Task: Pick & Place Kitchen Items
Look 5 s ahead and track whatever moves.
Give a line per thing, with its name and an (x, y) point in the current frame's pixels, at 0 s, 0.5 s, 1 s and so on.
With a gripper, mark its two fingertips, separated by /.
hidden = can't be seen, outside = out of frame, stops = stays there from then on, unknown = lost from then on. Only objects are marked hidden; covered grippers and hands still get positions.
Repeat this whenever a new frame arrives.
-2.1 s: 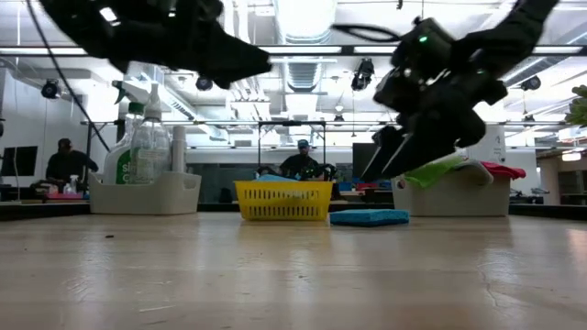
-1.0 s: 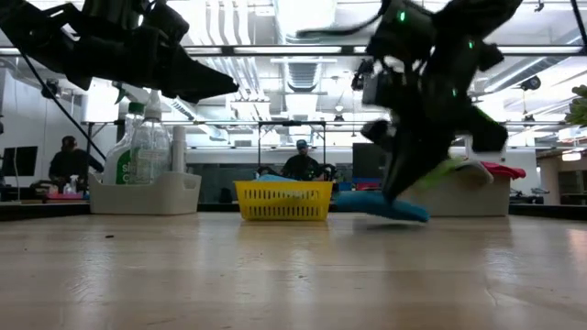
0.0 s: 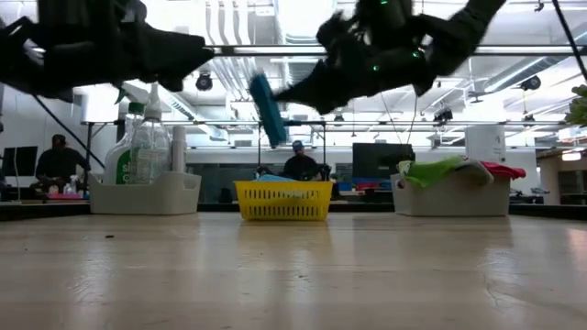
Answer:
blue sponge: (269, 110) (283, 166) (284, 175) (282, 170) (280, 165) (289, 167) (283, 162) (267, 159) (271, 157) (280, 155) (277, 169)
robot's left gripper: (215, 53)/(205, 42) (203, 61)/(196, 52) (204, 66)/(197, 57) (204, 69)/(197, 60) (205, 75)/(199, 67) (205, 77)/(199, 70) (205, 79)/(200, 72) stops
robot's right gripper: (273, 92)/(273, 92) (275, 150)/(275, 150) (276, 171)/(276, 171) (275, 165)/(280, 159) (263, 158)/(270, 152) (274, 168)/(282, 159) (288, 154)/(296, 131) (264, 150)/(264, 145) (272, 118)/(267, 126) (286, 112)/(278, 127) (291, 134)/(287, 146)

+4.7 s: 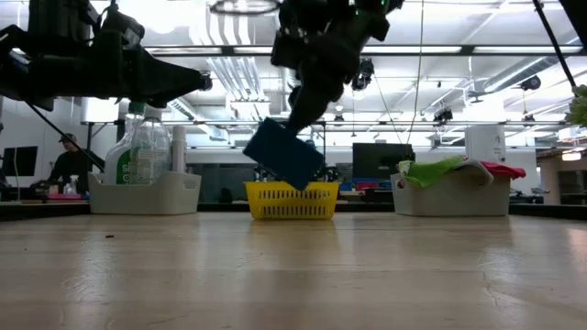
blue sponge: (283, 154) (273, 179) (263, 203) (257, 218) (257, 218) (257, 218) (254, 218) (234, 188) (236, 157) (301, 186) (370, 212)
robot's right gripper: (288, 124)/(282, 137) (298, 150)/(296, 155) (298, 158)/(301, 154) (279, 146)/(275, 160) (278, 187)/(281, 183) (284, 218)/(286, 196) (286, 222)/(287, 209) (283, 211)/(283, 211) (242, 84)/(242, 84) (267, 83)/(267, 83) (326, 117)/(326, 117)

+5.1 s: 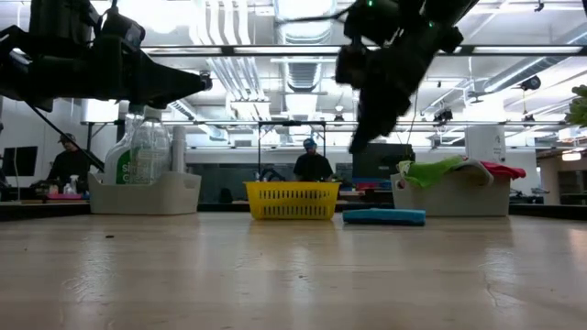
blue sponge: (384, 217) (384, 217) (384, 217) (384, 217) (384, 218) (370, 207) (338, 180) (305, 152) (293, 164) (288, 177) (288, 177)
robot's left gripper: (205, 85)/(200, 80) (205, 85)/(200, 80) (205, 85)/(200, 79) (205, 85)/(200, 79) (205, 85)/(200, 80) (205, 85)/(200, 80) (205, 85)/(200, 80) (205, 85)/(200, 80) (205, 85)/(200, 80) (205, 86)/(200, 81) (189, 65)/(178, 56)
robot's right gripper: (345, 143)/(345, 143) (373, 194)/(373, 194) (376, 192)/(376, 192) (384, 195)/(383, 195) (379, 212)/(377, 205) (377, 222)/(377, 221) (306, 135)/(306, 135) (297, 142)/(297, 142) (287, 155)/(287, 151) (277, 133)/(279, 129) (249, 30)/(250, 44)

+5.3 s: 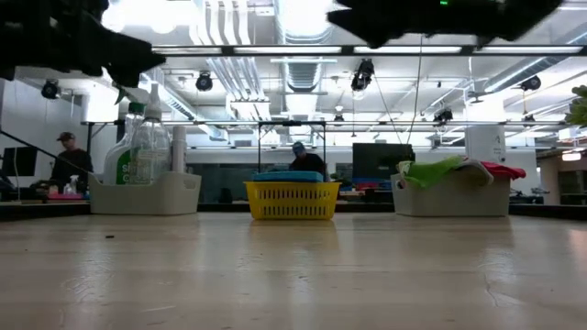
robot's left gripper: (167, 62)/(153, 53) (161, 69)/(146, 55) (157, 81)/(140, 68) (149, 69)/(131, 57) (152, 75)/(137, 66) (153, 81)/(138, 68) stops
robot's right gripper: (326, 2)/(320, 19) (425, 23)/(407, 43) (441, 63)/(422, 79) (493, 40)/(458, 59) (482, 74)/(454, 90) (472, 104)/(449, 116) (471, 113)/(448, 125) stops

